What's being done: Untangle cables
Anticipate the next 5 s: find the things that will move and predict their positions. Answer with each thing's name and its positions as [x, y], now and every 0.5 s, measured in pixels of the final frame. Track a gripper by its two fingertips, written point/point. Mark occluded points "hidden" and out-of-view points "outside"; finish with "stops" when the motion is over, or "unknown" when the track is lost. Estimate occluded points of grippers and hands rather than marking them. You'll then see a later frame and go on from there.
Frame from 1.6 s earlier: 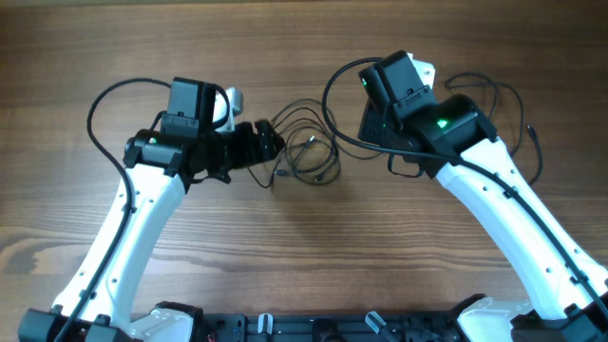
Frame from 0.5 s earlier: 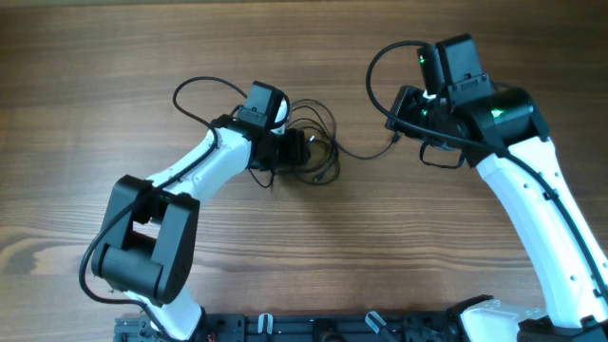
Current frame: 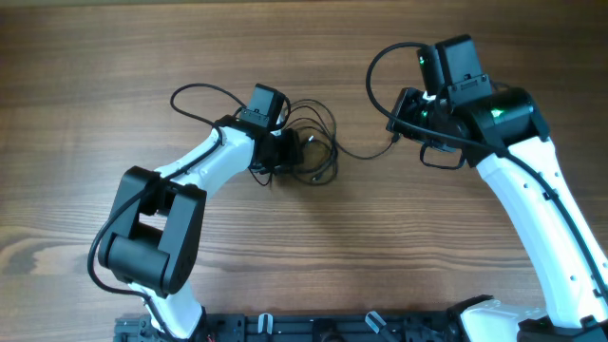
thin black cable: [300, 146] [300, 146] [300, 146] [300, 146] [300, 143] [300, 142] [299, 142] [298, 141] [296, 137] stops
robot's left gripper: [284, 162]/[303, 156] [290, 164]/[308, 160] [297, 161]/[297, 161] [297, 134]/[297, 134] [290, 126]/[291, 126] [294, 127]/[294, 127] [291, 132]/[291, 132] [266, 135]/[266, 135] [264, 126]/[264, 126] [269, 91]/[269, 91] [272, 79]/[272, 79]
robot's right gripper: [394, 115]/[419, 125] [393, 115]/[418, 125] [393, 118]/[418, 128] [366, 121]/[390, 124] [342, 131]/[364, 131] [331, 135]/[352, 135] [349, 138]/[369, 139] [402, 125]/[421, 128] [335, 153]/[353, 150] [302, 149]/[320, 137] [313, 139]/[313, 138]

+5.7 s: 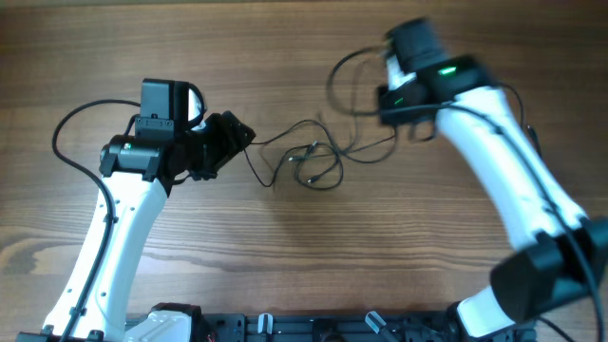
thin black cable: [344, 141] [423, 131] [502, 121] [514, 116] [531, 126] [536, 128] stops
thin black cable: [300, 156] [300, 156] [300, 156] [300, 156] [300, 156] [300, 156] [319, 153] [337, 152] [337, 155] stops
robot's left gripper: [229, 153]/[252, 134] [223, 155]/[247, 137] [223, 160]/[247, 142] [222, 162]/[247, 145] [221, 162]/[246, 144] [210, 167]/[238, 148] [244, 165]/[258, 156] [316, 144]/[316, 144] [263, 161]/[288, 148] [167, 193]/[196, 164] [136, 210]/[175, 180]
robot's right gripper: [405, 100]/[405, 100] outside outside [580, 67]/[596, 74] [538, 64]/[579, 82] [464, 70]/[502, 81] [421, 78]/[459, 83] [414, 82]/[453, 86] [401, 88]/[440, 89] [340, 135]/[376, 128] [293, 170]/[318, 156]

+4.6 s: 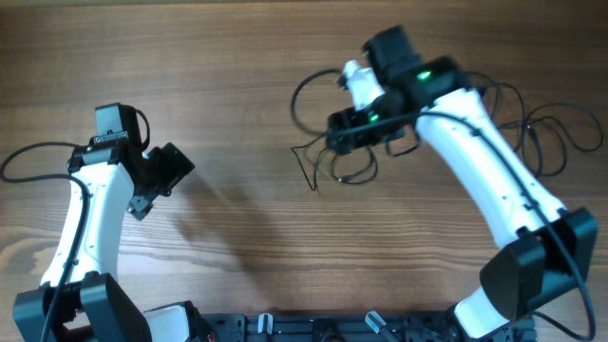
thin black cable: [337, 156] [337, 161] [343, 147] [349, 128] [426, 68] [535, 125] [525, 131] [521, 143] [511, 151] stops
robot's left gripper: [153, 203]/[186, 171] [138, 209]/[177, 180] [139, 209]/[178, 180] [139, 209]/[178, 180] [139, 209]/[178, 180] [139, 209]/[179, 180] [139, 209]/[179, 180] [162, 181]/[201, 155] [181, 198]/[226, 182] [179, 208]/[225, 190] [166, 206]/[211, 187]
robot's right gripper: [326, 146]/[361, 136] [291, 173]/[314, 160] [303, 169]/[306, 168] [321, 130]/[321, 130] outside [599, 23]/[599, 23] [596, 60]/[606, 69] [475, 64]/[519, 80] [419, 113]/[467, 117] [416, 156]/[463, 161] [435, 167]/[488, 165]

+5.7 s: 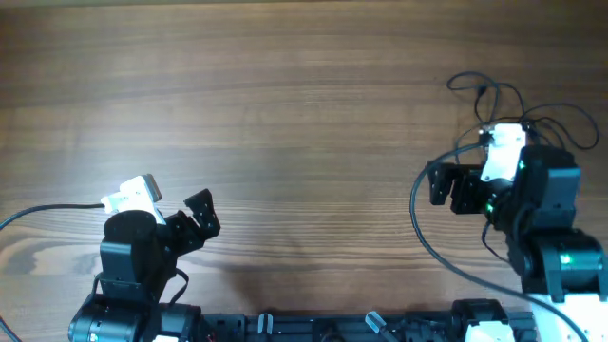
robot's left gripper: [161, 211]/[207, 192] [161, 211]/[207, 192] [162, 211]/[207, 192] [162, 211]/[207, 192] [162, 211]/[207, 192] [162, 211]/[207, 192] [162, 211]/[207, 192] [162, 211]/[207, 192] [161, 212]/[207, 193] [154, 221]/[195, 200] [160, 195]/[199, 181]
robot's right gripper: [430, 165]/[481, 165] [438, 174]/[492, 171] [430, 178]/[485, 163] [426, 175]/[482, 159] [427, 177]/[482, 166] [432, 177]/[485, 170] stops

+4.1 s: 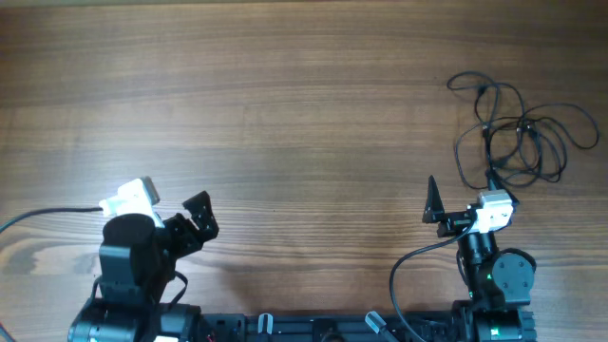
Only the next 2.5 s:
robot's left gripper: [159, 214]/[205, 194] [155, 215]/[195, 197] [158, 189]/[199, 178] [164, 177]/[214, 180] stops

